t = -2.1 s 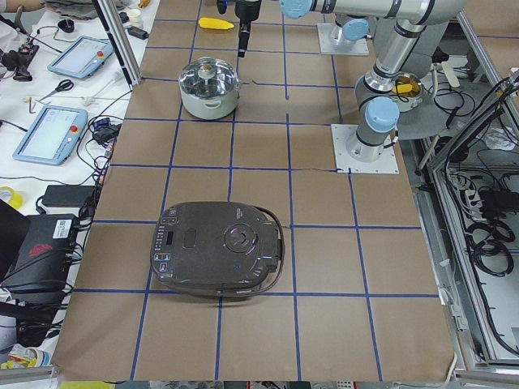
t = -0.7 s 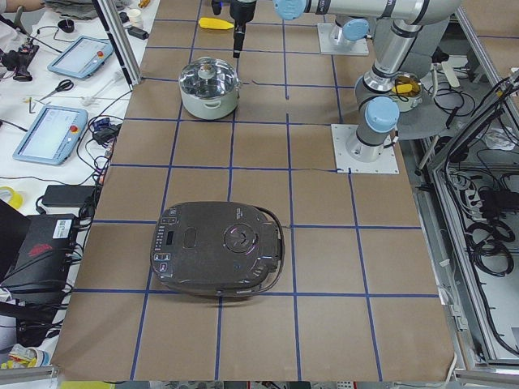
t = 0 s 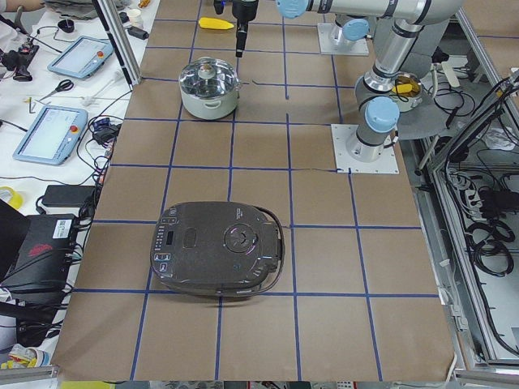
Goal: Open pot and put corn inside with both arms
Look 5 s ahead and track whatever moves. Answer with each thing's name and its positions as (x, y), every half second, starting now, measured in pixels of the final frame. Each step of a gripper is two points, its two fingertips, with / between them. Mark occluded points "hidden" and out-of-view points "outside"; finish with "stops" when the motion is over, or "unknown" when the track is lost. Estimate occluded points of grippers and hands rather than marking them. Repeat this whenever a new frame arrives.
glass pot lid: (208, 77) (208, 77) (208, 77) (208, 77) (208, 77) (208, 77) (208, 77) (208, 77) (208, 78) (206, 85) (203, 91)
right gripper: (238, 57)/(239, 51) (230, 60)/(231, 53) (222, 63)/(223, 56) (212, 66)/(213, 58) (202, 69)/(203, 61) (203, 72)/(203, 64) (203, 76)/(204, 67) (204, 77)/(205, 69) (204, 77)/(205, 71) (201, 83)/(202, 77) (199, 89)/(199, 83)

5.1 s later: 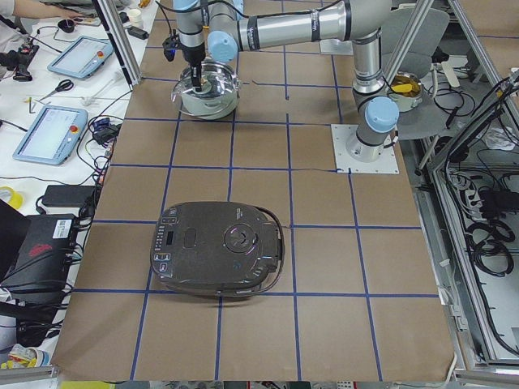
glass pot lid: (203, 93) (210, 124) (218, 153) (221, 158) (225, 163) (227, 166) stops
yellow corn cob: hidden hidden (216, 23) (216, 23) (216, 23) (214, 21) (210, 20) (204, 21) (201, 31) (203, 52) (206, 65)
left gripper: outside outside outside outside (210, 28)/(211, 22) (209, 26)/(210, 20) (205, 24)/(206, 19) (199, 26)/(200, 20) (196, 37)/(197, 31) (197, 58)/(198, 52) (200, 71)/(201, 65)
right gripper: (198, 91)/(199, 84) (205, 122)/(206, 115) (213, 152)/(214, 145) (217, 157)/(218, 150) (222, 162)/(223, 155) (224, 165)/(225, 158) (223, 166)/(224, 158) (223, 168)/(223, 158) (223, 151)/(224, 141) (224, 115)/(225, 106) (229, 91)/(230, 82)

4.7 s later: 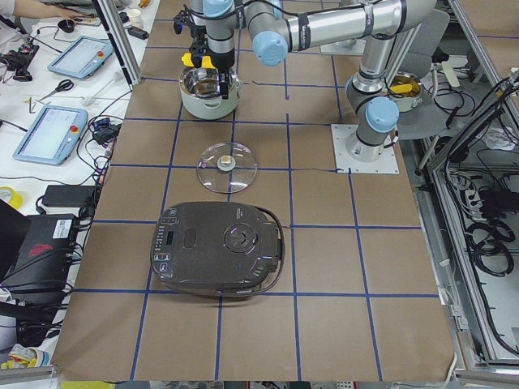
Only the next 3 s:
yellow corn cob: (204, 61) (207, 69) (211, 76) (210, 81) (209, 85) (208, 90) (208, 90)
left gripper: (198, 67)/(199, 61) (201, 75)/(202, 68) (204, 81)/(205, 74) (205, 64)/(206, 57) (207, 47)/(207, 40) (208, 30)/(208, 23) outside
right gripper: (225, 99)/(225, 90) (233, 84)/(234, 76) (242, 70)/(242, 62) (240, 68)/(241, 61) (238, 67)/(239, 60) stops

